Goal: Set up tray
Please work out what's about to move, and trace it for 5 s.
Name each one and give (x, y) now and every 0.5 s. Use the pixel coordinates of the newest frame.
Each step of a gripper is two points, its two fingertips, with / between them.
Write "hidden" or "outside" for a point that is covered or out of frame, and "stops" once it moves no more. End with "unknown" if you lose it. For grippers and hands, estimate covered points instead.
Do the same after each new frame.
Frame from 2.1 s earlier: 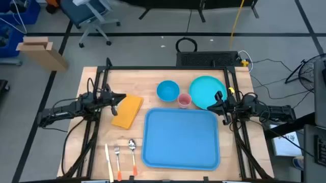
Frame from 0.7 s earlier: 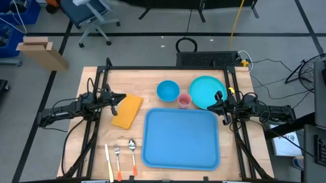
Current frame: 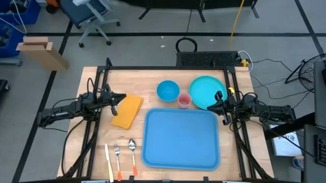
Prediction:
teal plate: (208, 93) (208, 93) (208, 93) (208, 93) (208, 93) (208, 93) (208, 93) (208, 93) (208, 93) (206, 93) (199, 89)
robot's right gripper: (206, 109)/(206, 109) (206, 109)/(206, 109) (207, 107)/(207, 107) (220, 77)/(220, 77) (222, 66)/(222, 66) (217, 70)/(217, 70) (212, 75)/(215, 73) (212, 81)/(218, 77) (209, 81)/(214, 78) (209, 80)/(212, 79) (210, 81)/(210, 81)

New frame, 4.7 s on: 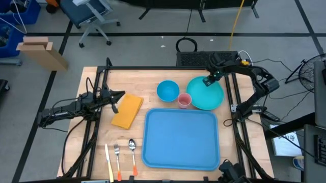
teal plate: (205, 93) (196, 86) (197, 72) (195, 69) (190, 89) (196, 120) (197, 133) (195, 137) (195, 139) stops
robot's right gripper: (210, 81)/(212, 80) (211, 79)/(211, 79) (216, 68)/(216, 68) (212, 56)/(212, 56) (202, 72)/(202, 72) (205, 98)/(205, 98) (202, 113)/(202, 113) (204, 118)/(204, 118) (202, 121)/(202, 121) (201, 122)/(202, 120) (194, 115)/(195, 111)

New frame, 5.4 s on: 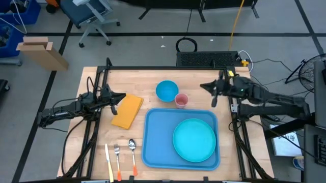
blue bowl: (167, 91) (167, 91) (167, 91) (167, 91) (167, 91) (167, 91) (167, 91) (167, 90) (166, 89) (163, 88) (163, 100)
robot's left gripper: (126, 94)/(126, 95) (126, 94)/(126, 95) (127, 93)/(127, 94) (143, 83)/(144, 83) (162, 76)/(163, 81) (168, 74)/(169, 83) (164, 77)/(165, 85) (166, 79)/(166, 87) (168, 80)/(168, 81) (162, 74)/(162, 74) (167, 88)/(166, 89)
robot's right gripper: (201, 85)/(201, 85) (201, 88)/(201, 88) (201, 89)/(201, 89) (201, 91)/(201, 91) (201, 91)/(201, 91) (201, 90)/(201, 90) (201, 90)/(201, 90) (202, 89)/(202, 89) (202, 89)/(202, 89) (201, 89)/(201, 89) (200, 93)/(200, 93)

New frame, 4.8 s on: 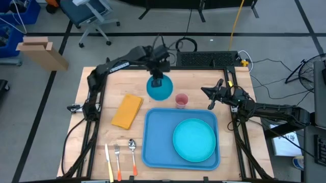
blue bowl: (159, 87) (169, 119) (176, 126) (182, 132) (187, 132) (186, 102) (187, 73) (192, 71) (195, 72) (195, 76) (193, 83)
robot's left gripper: (163, 78)/(163, 78) (176, 107)/(176, 108) (184, 118)/(184, 119) (193, 126)/(193, 126) (193, 122)/(193, 122) (184, 81)/(184, 81) (180, 58)/(180, 59) (186, 56)/(186, 56) (188, 58)/(188, 59) (188, 58)/(190, 64) (175, 60)/(177, 71)
robot's right gripper: (201, 90)/(201, 90) (200, 93)/(200, 93) (200, 92)/(200, 92) (200, 91)/(200, 91) (200, 92)/(200, 92) (204, 81)/(204, 81) (204, 72)/(209, 67) (199, 69)/(206, 63) (202, 66)/(203, 65) (199, 69)/(199, 68) (199, 72)/(200, 72)

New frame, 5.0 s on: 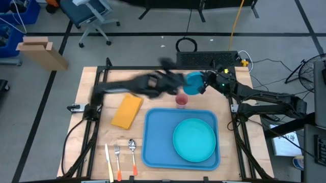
blue bowl: (193, 83) (193, 89) (197, 93) (206, 96) (207, 117) (201, 137) (196, 142) (196, 141) stops
robot's left gripper: (175, 60)/(177, 71) (154, 71)/(154, 77) (141, 84)/(141, 84) (140, 91)/(140, 92) (140, 93)/(140, 94) stops
robot's right gripper: (199, 72)/(200, 72) (196, 76)/(196, 76) (198, 80)/(198, 80) (207, 79)/(207, 79) (203, 105)/(203, 104) (195, 124)/(195, 124) (191, 130)/(191, 130) (192, 131)/(192, 131) (193, 129)/(193, 129) (192, 130)/(192, 127) (191, 131)/(191, 126)

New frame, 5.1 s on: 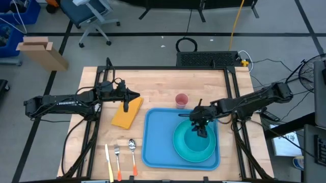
robot's left gripper: (140, 94)/(140, 95) (140, 96)/(140, 97) (140, 97)/(140, 98) (143, 95)/(144, 96) (166, 99)/(166, 102) (184, 101)/(182, 112) (181, 99)/(180, 109) (181, 100)/(179, 106) (183, 103)/(183, 103) (177, 114)/(177, 114) (171, 118)/(171, 118)
robot's right gripper: (192, 130)/(191, 125) (198, 118)/(198, 117) (200, 108)/(200, 108) stops

